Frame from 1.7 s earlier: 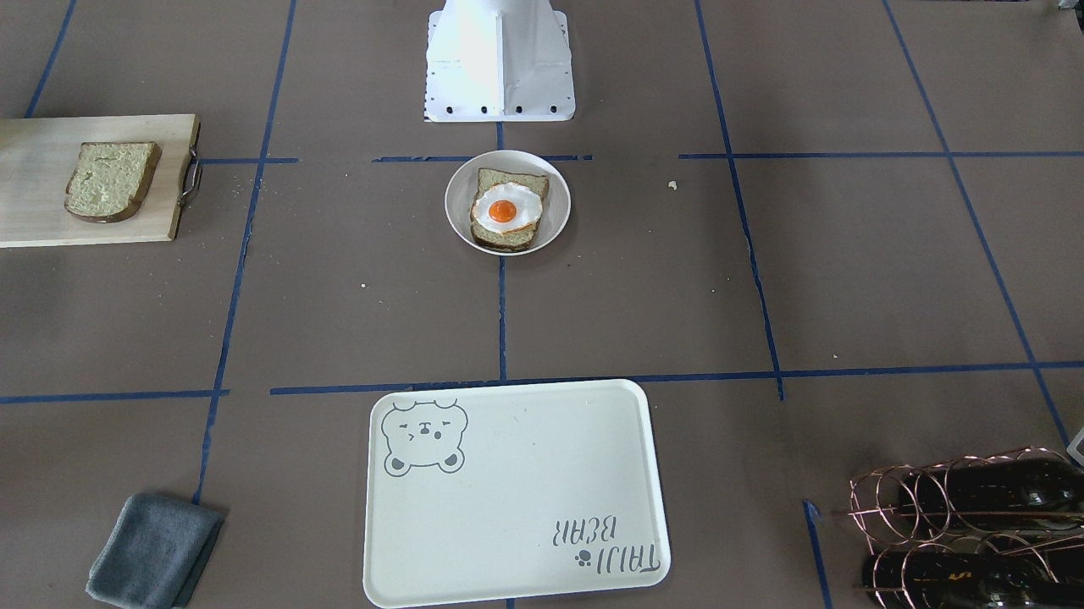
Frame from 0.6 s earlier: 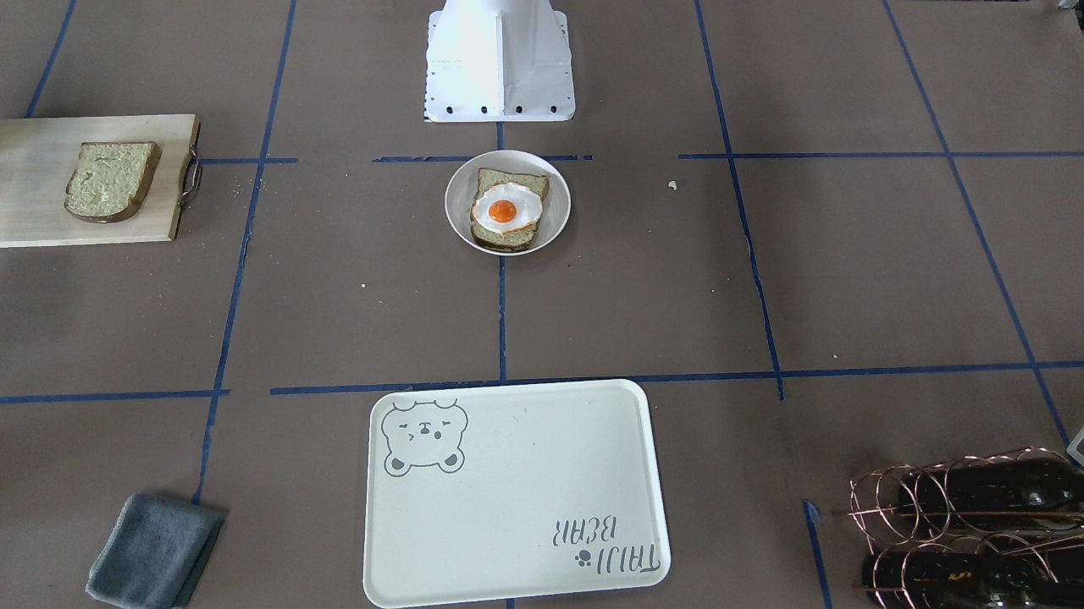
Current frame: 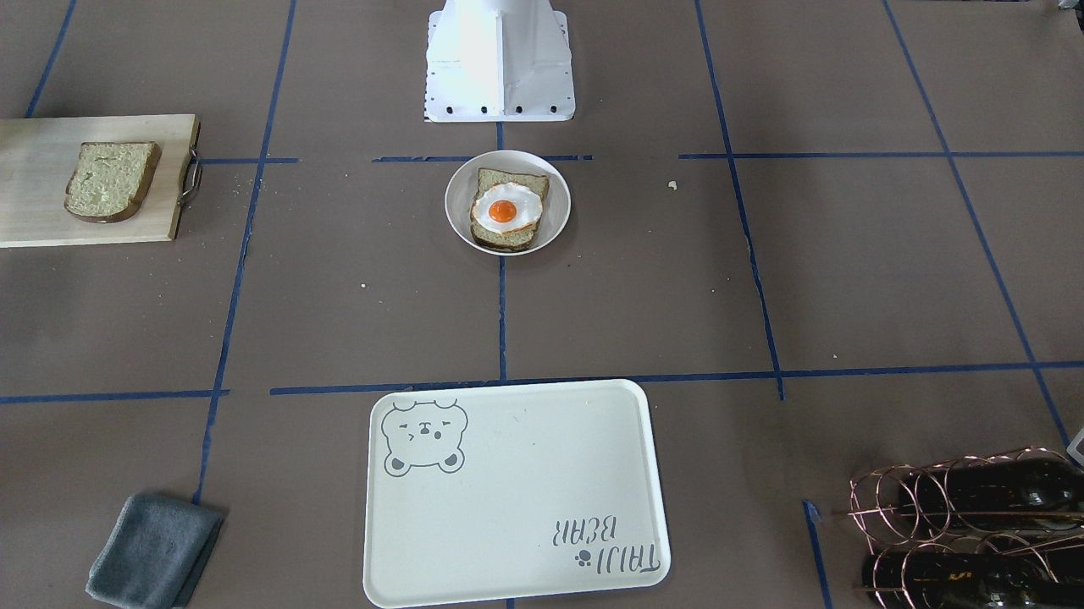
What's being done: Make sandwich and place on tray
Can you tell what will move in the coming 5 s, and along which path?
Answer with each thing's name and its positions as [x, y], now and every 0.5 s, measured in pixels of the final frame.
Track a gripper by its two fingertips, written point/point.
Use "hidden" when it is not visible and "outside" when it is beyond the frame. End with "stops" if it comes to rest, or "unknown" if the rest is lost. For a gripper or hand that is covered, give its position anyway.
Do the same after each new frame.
bread slice: [112, 181] [112, 181] [112, 181] [112, 181] [112, 181] [112, 181] [118, 181] [146, 179] [174, 177] [254, 176] [397, 177]
robot's right gripper: outside [4, 191]/outside [78, 192]/[22, 207] [86, 197]/[42, 209] [96, 195]/[57, 207] [92, 198]/[73, 204] [94, 195]/[88, 197] [107, 186]/[105, 187] [137, 185]/[135, 186] [230, 201]/[228, 202] [382, 196]/[380, 198]

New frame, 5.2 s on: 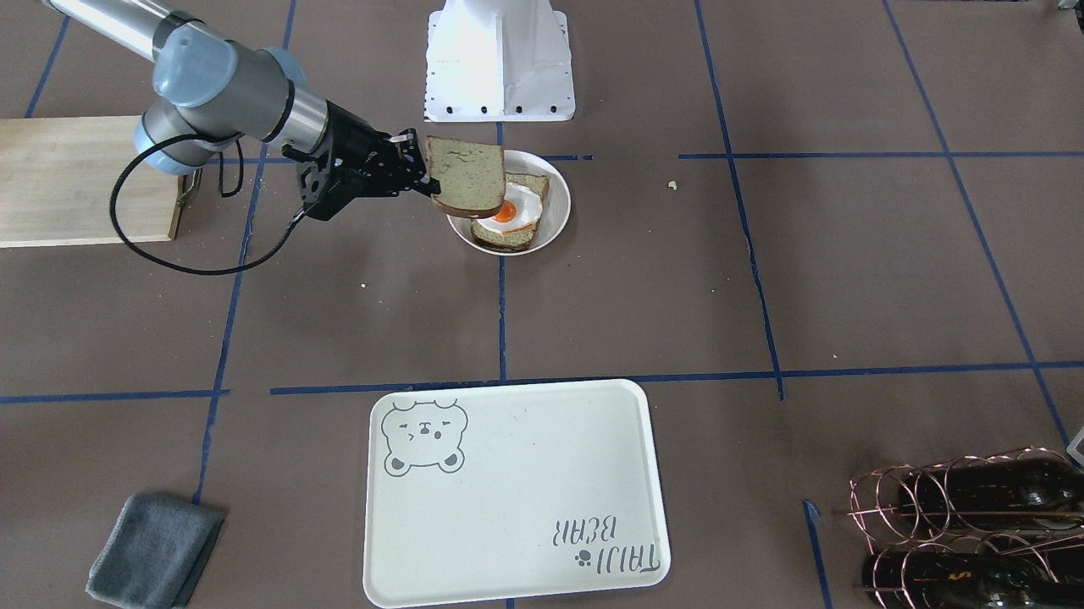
bread slice: [466, 178] [482, 186] [499, 194] [506, 198] stops
robot's left gripper: outside outside outside outside outside outside outside [1073, 231]/[999, 195] [839, 212]/[784, 178] [647, 224]/[596, 202] [584, 229]/[555, 221]
robot's right gripper: [442, 190]/[440, 192] [473, 199]/[471, 200] [475, 209]/[473, 210] [474, 212]/[459, 219] [430, 243]/[380, 256] [281, 281]/[224, 297] [75, 267]/[9, 290] outside outside stops

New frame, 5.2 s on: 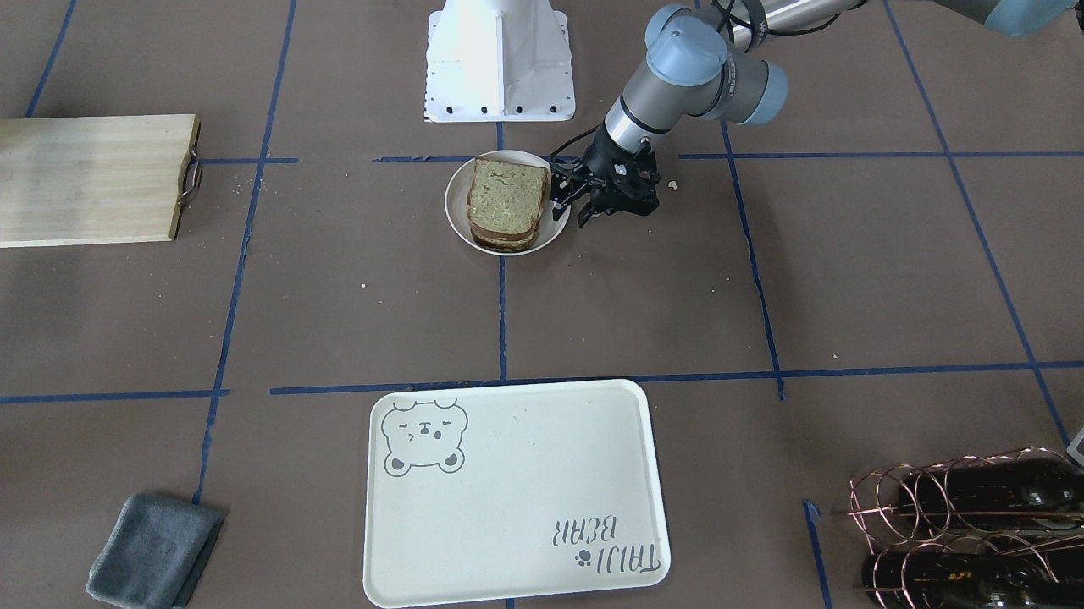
bread slice: [506, 198] [506, 198] [501, 206] [491, 218] [504, 283] [510, 365] [500, 479] [500, 493] stops
white round plate: [506, 203] [506, 203] [505, 208] [501, 216] [515, 280] [523, 359] [517, 468] [516, 481] stops
bread slice with fried egg: [508, 208] [508, 208] [505, 214] [500, 223] [512, 286] [518, 365] [512, 471] [509, 483] stops
robot's left gripper: [574, 227]/[550, 221] [571, 225]/[549, 220] [560, 222]/[553, 220] [558, 223]/[556, 222] [578, 258]/[576, 258] [594, 362]/[591, 362] [591, 457]/[588, 458] [592, 473]/[574, 475] [626, 451]/[561, 452] [717, 312]/[650, 296] [952, 266]/[876, 249]

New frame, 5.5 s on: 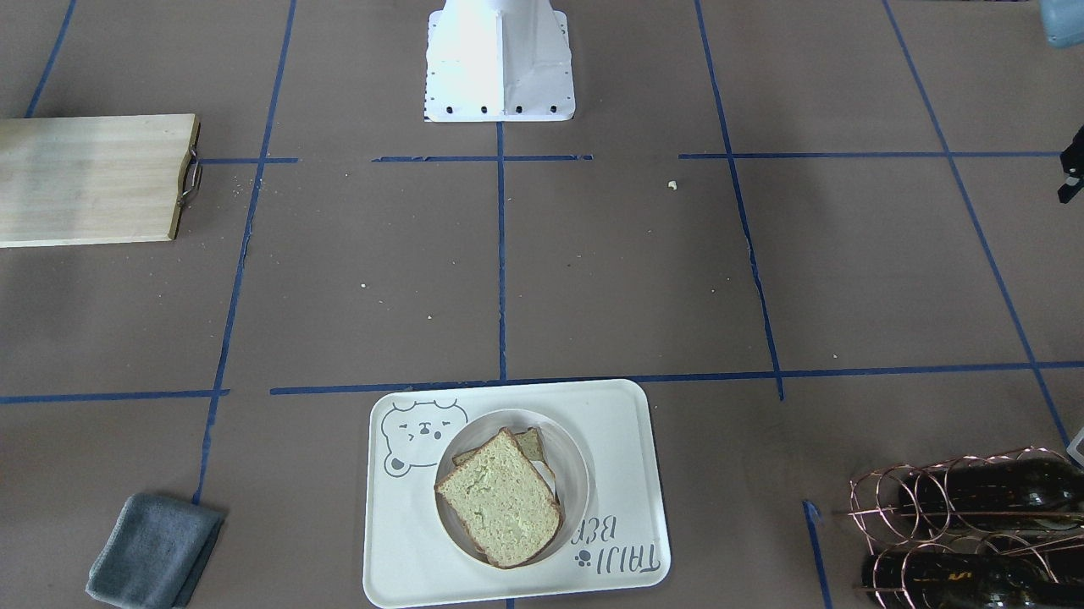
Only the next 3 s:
robot's left gripper: outside/[1056, 200] outside/[1075, 160] outside outside stops

